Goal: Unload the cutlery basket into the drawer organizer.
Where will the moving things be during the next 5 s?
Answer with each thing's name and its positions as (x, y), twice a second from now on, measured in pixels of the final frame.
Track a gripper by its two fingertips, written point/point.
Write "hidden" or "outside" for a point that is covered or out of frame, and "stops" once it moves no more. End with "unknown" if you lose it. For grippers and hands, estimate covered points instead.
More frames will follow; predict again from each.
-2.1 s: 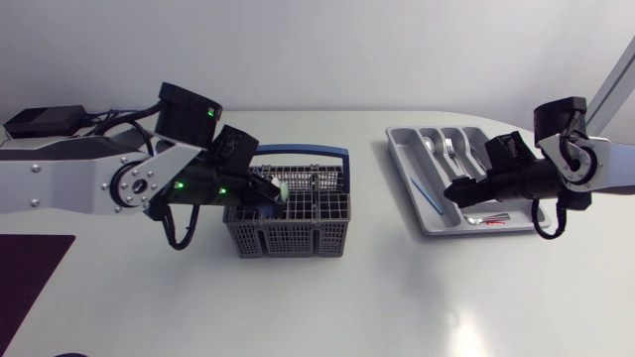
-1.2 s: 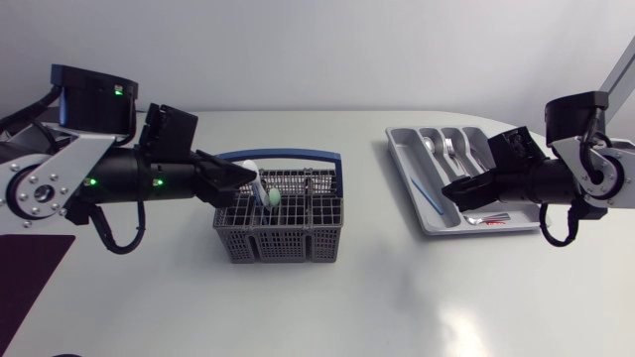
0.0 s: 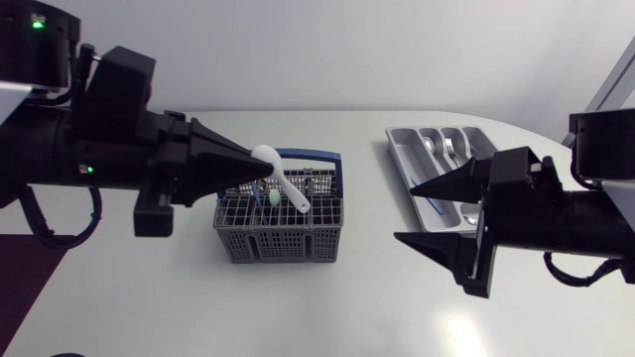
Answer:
white plastic spoon: (280, 177) (333, 242) (348, 248) (358, 253) (363, 255) (390, 253) (471, 223) (500, 211) (503, 205) (486, 215) (486, 216)
robot's left gripper: (275, 181)/(276, 184) (331, 246)/(330, 251) (344, 254)/(344, 259) (354, 260)/(354, 265) (360, 259)/(360, 264) (330, 184)/(331, 223) (277, 180)/(298, 216) (268, 190)/(293, 223) (265, 195)/(290, 227) (263, 204)/(289, 236) (257, 204)/(288, 232)
robot's right gripper: (392, 239)/(409, 194) (378, 283)/(380, 226) (367, 290)/(367, 243) (356, 275)/(356, 249) (353, 266)/(353, 262) (382, 264)/(382, 263) (473, 227)/(474, 227) (497, 216)/(497, 216) (502, 208)/(502, 208) (495, 223)/(495, 203) (504, 209)/(514, 174)

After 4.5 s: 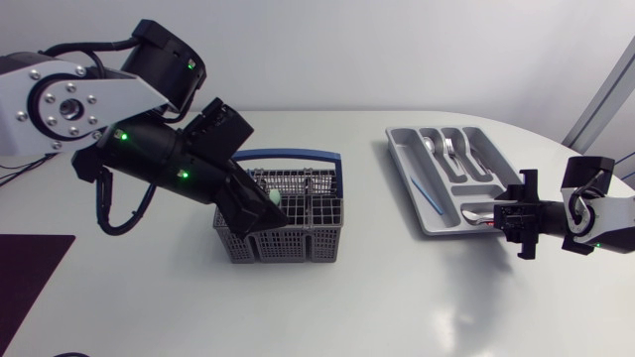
green plastic spoon: (275, 212) hidden hidden (275, 212) hidden (276, 210) (271, 203) (261, 178) (284, 166) (312, 190) (340, 222)
robot's left gripper: (263, 204)/(289, 236) (257, 204)/(288, 232) (264, 195)/(291, 217) (264, 200)/(281, 213) (272, 204)/(283, 212) (275, 207)/(279, 210) (270, 203)/(273, 204) (260, 178)/(263, 180) (275, 165)/(277, 168) (328, 218)/(328, 222) (350, 241)/(350, 245)
robot's right gripper: (495, 223)/(495, 203) (504, 209)/(514, 174) (503, 209)/(520, 170) (493, 221)/(511, 180) (489, 227)/(507, 187) (487, 230)/(504, 189) (483, 231)/(501, 189) (476, 233)/(496, 189) (452, 229)/(470, 178) (405, 247)/(409, 197) (368, 256)/(367, 223)

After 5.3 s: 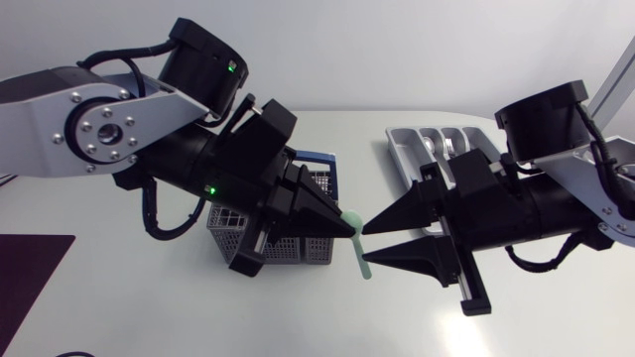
green plastic spoon: (356, 241) (360, 245) (364, 246) (431, 228) (482, 215) (500, 210) (504, 209) (501, 217) stops
robot's left gripper: (352, 243)/(352, 247) (355, 245)/(355, 249) (345, 208)/(346, 242) (262, 170)/(283, 207) (243, 179)/(273, 207) (237, 179)/(269, 204) (230, 177)/(264, 200) (224, 176)/(260, 198) (232, 184)/(267, 206) (233, 190)/(266, 209) (240, 192)/(264, 203)
robot's right gripper: (360, 261)/(358, 234) (355, 255)/(355, 248) (360, 252)/(360, 252) (430, 227)/(430, 227) (484, 218)/(484, 218) (501, 206)/(501, 206) (505, 206)/(505, 205) (498, 225)/(505, 194) (500, 236)/(511, 199) stops

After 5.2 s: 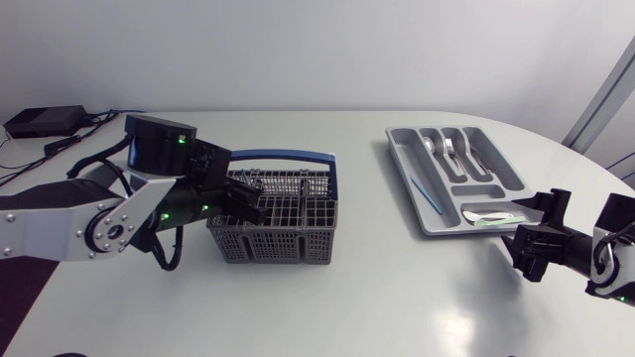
blue chopstick: (254, 202) (256, 200) (255, 197) (252, 199) (254, 202) (256, 199) (252, 185) (240, 165) (263, 142) (288, 147) (312, 159)
robot's left gripper: (244, 192)/(263, 200) (253, 192)/(258, 194) (253, 189)/(256, 190) (250, 193)/(252, 194) (255, 199)/(258, 201) (256, 189)/(259, 191) (253, 173)/(257, 175) (240, 146)/(244, 149) (253, 122)/(257, 124) (311, 149)/(313, 151) (329, 146)/(331, 148)
robot's right gripper: (500, 240)/(512, 203) (498, 245)/(510, 208) (498, 247)/(509, 210) (498, 248)/(509, 211) (498, 248)/(509, 211) (498, 248)/(509, 212) (498, 247)/(509, 211) (501, 236)/(515, 198) (481, 232)/(501, 190) (434, 217)/(449, 167) (367, 217)/(376, 178)

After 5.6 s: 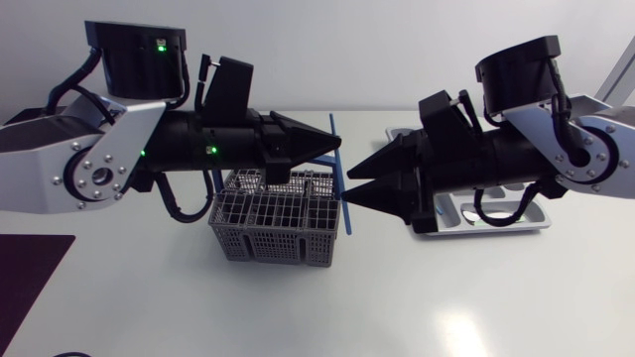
gray cutlery basket with blue handle: (276, 212) (276, 212) (276, 212) (276, 212) (276, 212) (276, 212) (276, 212) (276, 212) (282, 209) (288, 208) (289, 209)
blue chopstick: (340, 174) (346, 175) (364, 173) (422, 166) (425, 172) (422, 187) (422, 192) hidden hidden hidden hidden
robot's left gripper: (340, 151)/(343, 153) (346, 151)/(348, 153) (315, 117)/(337, 129) (236, 107)/(268, 126) (234, 152)/(263, 185) (227, 159)/(256, 195) (220, 178)/(244, 209) (223, 203)/(227, 208) (235, 217)/(237, 218) (248, 218)/(249, 220) (247, 215)/(248, 216)
robot's right gripper: (338, 199)/(346, 177) (338, 190)/(340, 184) (353, 189)/(354, 188) (422, 171)/(423, 170) (425, 172)/(426, 172) (416, 182)/(428, 179) (398, 159)/(411, 152) (329, 199)/(330, 198) (324, 218)/(325, 218) (337, 209)/(337, 209) (335, 216)/(335, 216)

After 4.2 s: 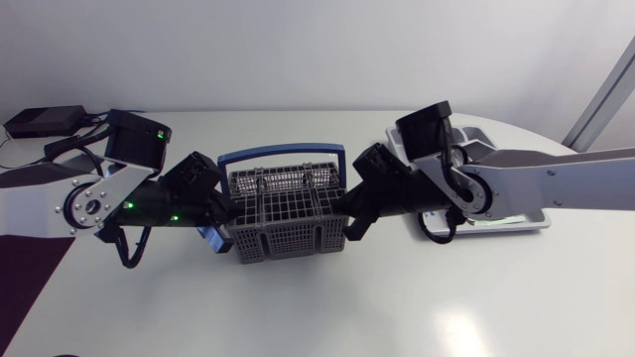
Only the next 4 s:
robot's left gripper: (244, 219)/(245, 220) (248, 217)/(250, 218) (247, 215)/(248, 216) (245, 207)/(246, 208) (217, 170)/(219, 172) (145, 141)/(182, 161) (64, 131)/(121, 147) (60, 164)/(120, 178) (73, 204)/(131, 211)
robot's right gripper: (335, 208)/(335, 208) (337, 211)/(337, 211) (335, 219)/(335, 219) (340, 218)/(340, 218) (378, 174)/(378, 173) (459, 148)/(504, 129) (524, 148)/(591, 134) (546, 165)/(621, 156) (519, 199)/(584, 196)

